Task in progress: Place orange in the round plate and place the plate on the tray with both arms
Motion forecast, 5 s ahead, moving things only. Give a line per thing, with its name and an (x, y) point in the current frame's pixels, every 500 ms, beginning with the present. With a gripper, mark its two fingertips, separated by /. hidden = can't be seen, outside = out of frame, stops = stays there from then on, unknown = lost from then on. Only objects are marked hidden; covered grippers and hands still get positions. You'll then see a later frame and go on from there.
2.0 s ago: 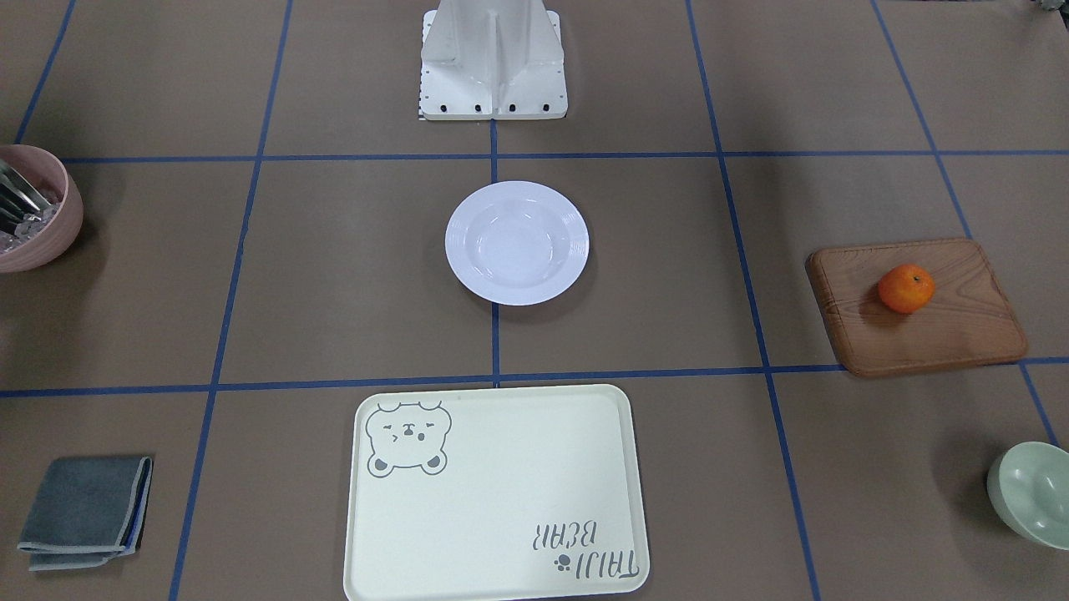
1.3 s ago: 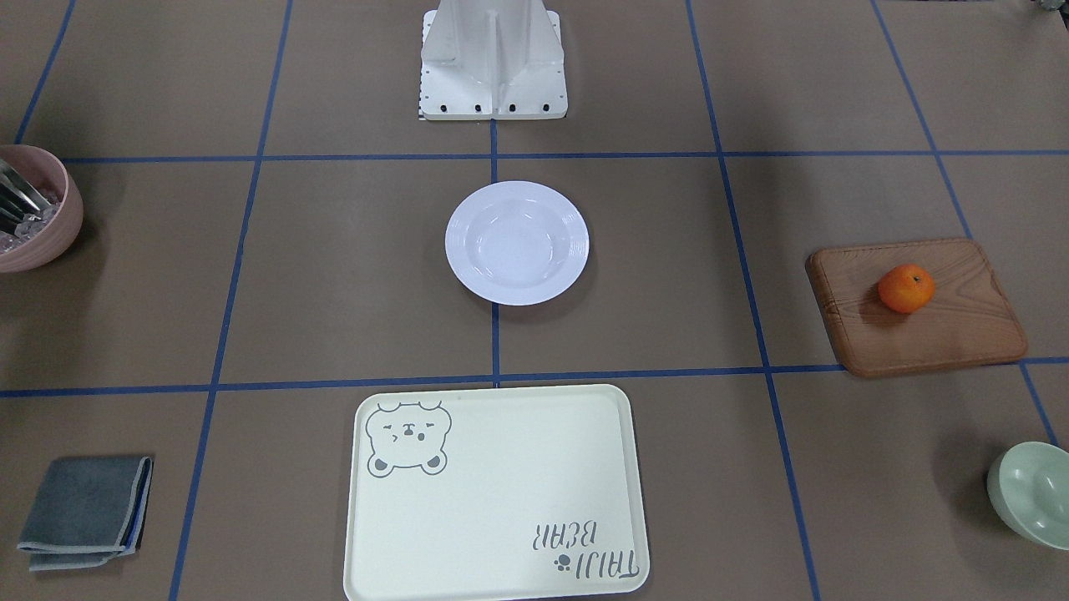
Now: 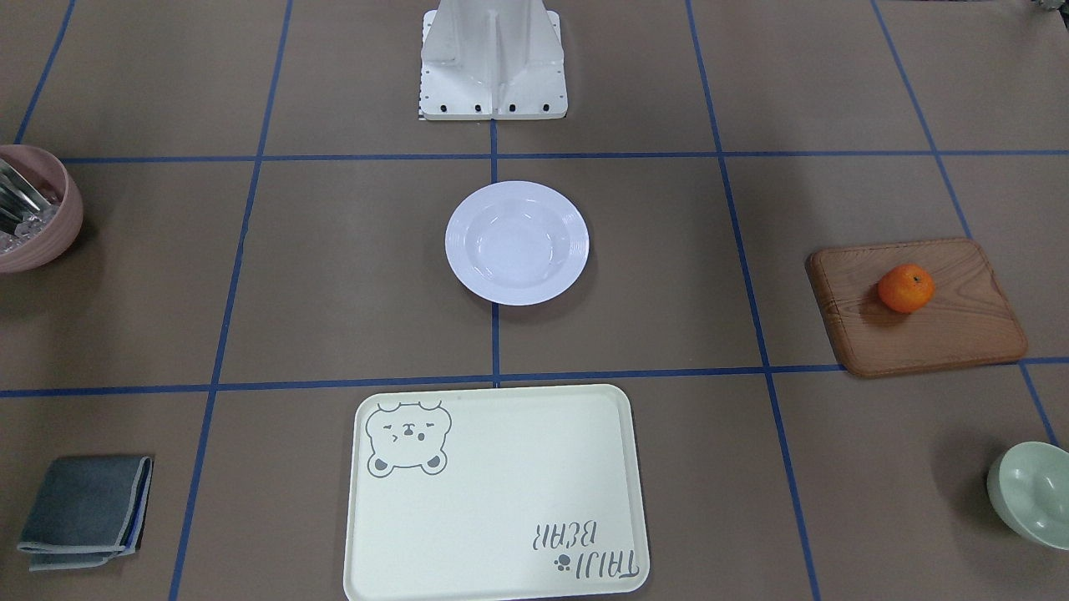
orange: (905, 289) (905, 289) (905, 289) (905, 289) (905, 289) (903, 288) (898, 287) (866, 282) (717, 260) (567, 239) (532, 248)
robot's left gripper: outside outside/(1017, 259) (963, 278)/(903, 267) (937, 279)/(880, 270) (936, 294)/(879, 287) (932, 306)/(881, 298) (919, 302)/(876, 293) (893, 309)/(845, 304) (751, 282)/(700, 287) (590, 247)/(545, 258) (544, 248)/(501, 257)
robot's right gripper: outside (40, 265)/outside (170, 241)/(103, 243) (188, 233)/(121, 235) (191, 235)/(124, 237) (194, 237)/(127, 238) (197, 238)/(130, 240) (245, 245)/(183, 248) (291, 239)/(241, 239) (305, 243)/(260, 245) (309, 242)/(263, 245)

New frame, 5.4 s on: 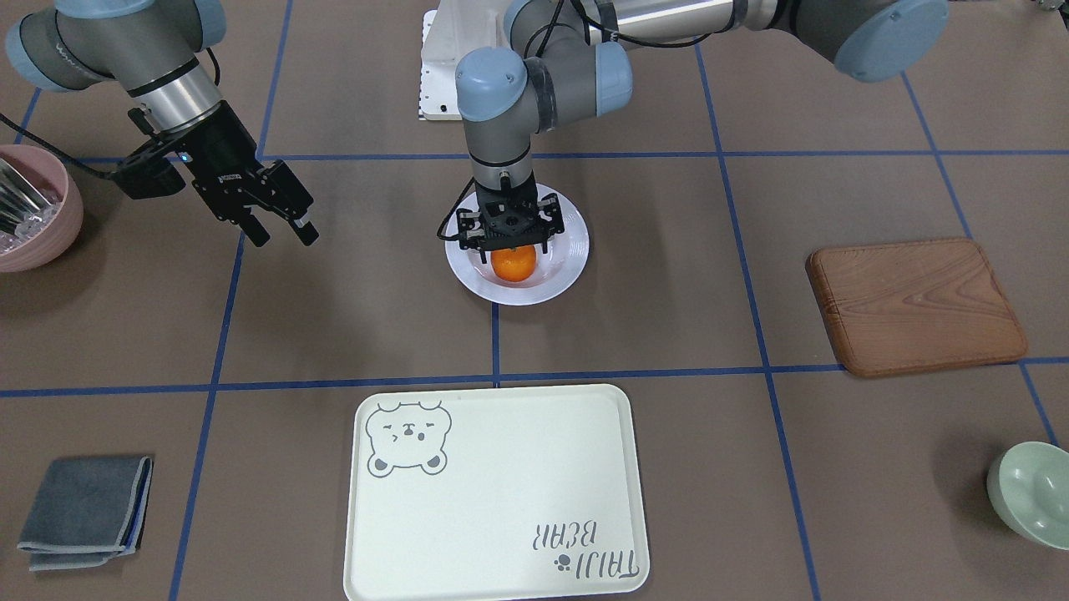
robot's left gripper: (542, 253)/(486, 262) (628, 246)/(563, 249) (872, 288)/(795, 282) (1067, 285)/(982, 281) outside outside stops
robot's right gripper: (312, 241)/(267, 243) (328, 236)/(288, 235) (383, 215)/(352, 213) (415, 195)/(385, 195) (446, 191)/(421, 188) (468, 197)/(451, 195) (479, 201)/(467, 199) (480, 207)/(475, 206) (484, 217)/(476, 216) (486, 225)/(474, 222) (490, 231)/(482, 229)

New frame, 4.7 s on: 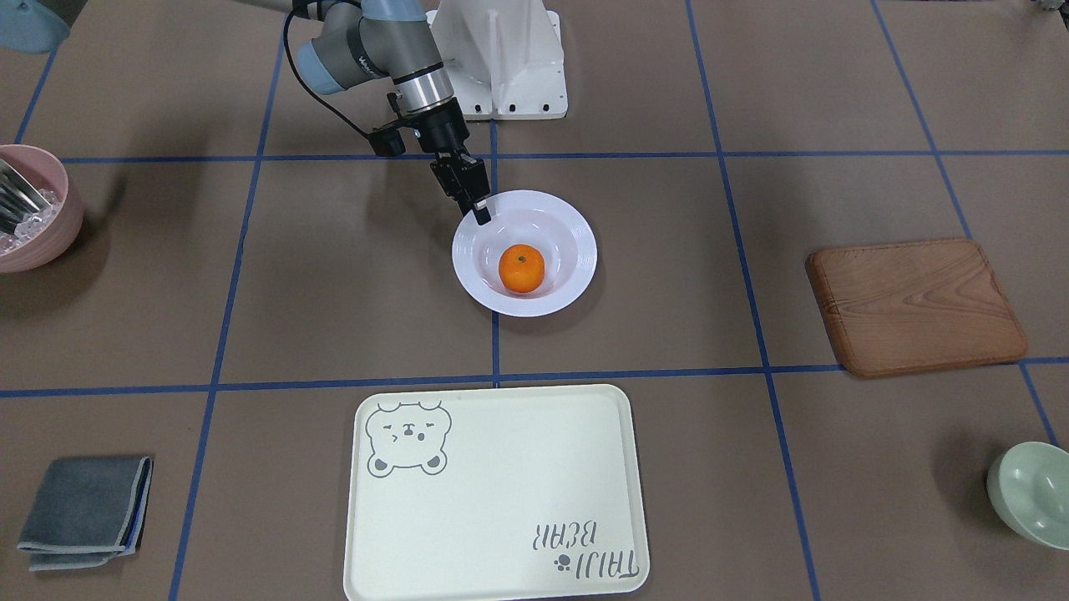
orange: (521, 267) (528, 275) (531, 288) (526, 312) (521, 338) (511, 440) (505, 510) stops
white round plate: (524, 252) (531, 258) (535, 268) (530, 289) (524, 311) (519, 415) (516, 487) stops
robot's right gripper: (489, 228)/(478, 226) (489, 231)/(485, 230) (496, 224)/(494, 224) (495, 223)/(494, 223) (478, 265)/(478, 266) (483, 383)/(483, 382) (488, 440)/(487, 439) (500, 399)/(487, 391) (469, 355)/(418, 347) (371, 350)/(306, 349) (207, 338)/(129, 355)

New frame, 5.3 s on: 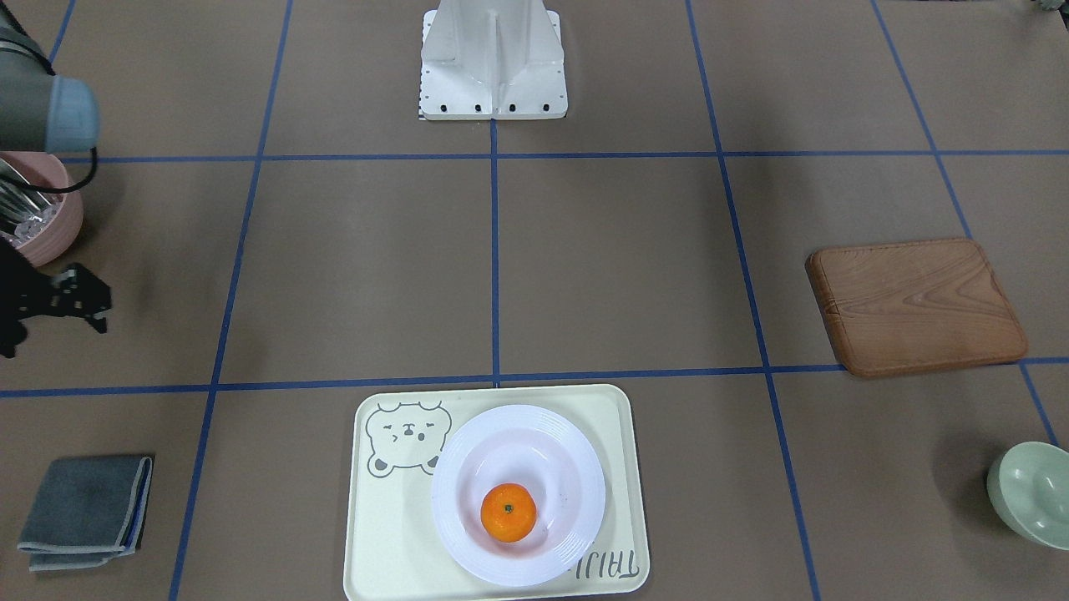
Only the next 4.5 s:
robot's right gripper: (105, 328)/(21, 351) outside outside outside stops

